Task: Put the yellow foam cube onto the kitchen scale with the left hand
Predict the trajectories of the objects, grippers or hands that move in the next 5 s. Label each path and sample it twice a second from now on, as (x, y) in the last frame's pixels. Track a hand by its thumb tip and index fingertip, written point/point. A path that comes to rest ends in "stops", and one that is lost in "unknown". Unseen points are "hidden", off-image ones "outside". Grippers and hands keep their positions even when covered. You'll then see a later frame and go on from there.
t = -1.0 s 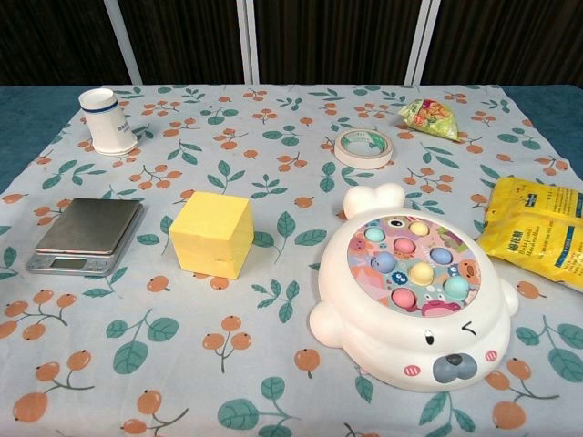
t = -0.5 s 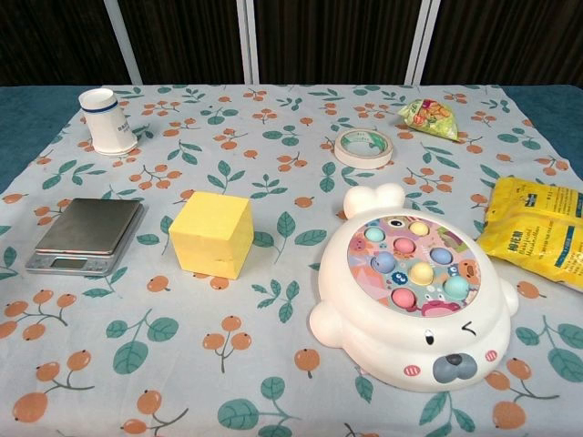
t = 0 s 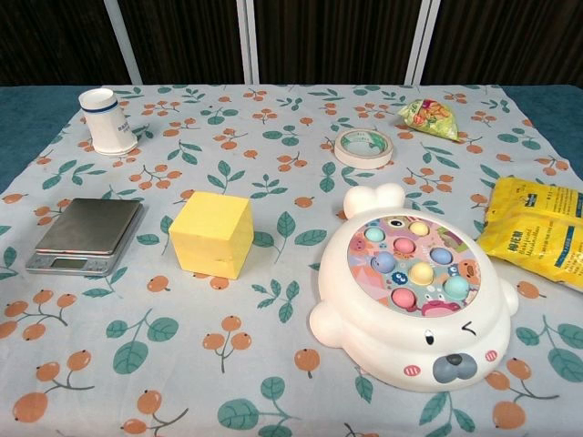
yellow foam cube: (211, 234) (211, 234) (211, 234) (211, 234) (214, 232) (190, 190) (73, 164) (46, 178) (58, 194) (68, 198) (61, 204)
left robot hand: outside (0, 159)/(52, 53) (105, 213)/(175, 115) (179, 246)/(250, 156) (208, 248)/(253, 198) (183, 204)/(226, 157) (65, 178)/(111, 129) (37, 192)/(85, 144) (49, 208)/(97, 161) (59, 212)/(106, 166) (40, 225)/(104, 160)

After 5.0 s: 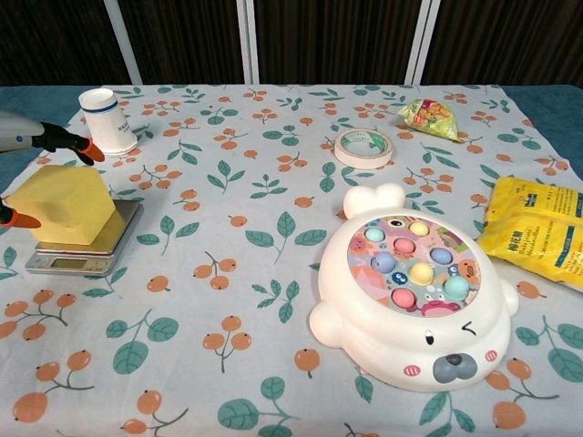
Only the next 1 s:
left robot hand: (40, 225)/(104, 160) (22, 184)/(84, 96) outside

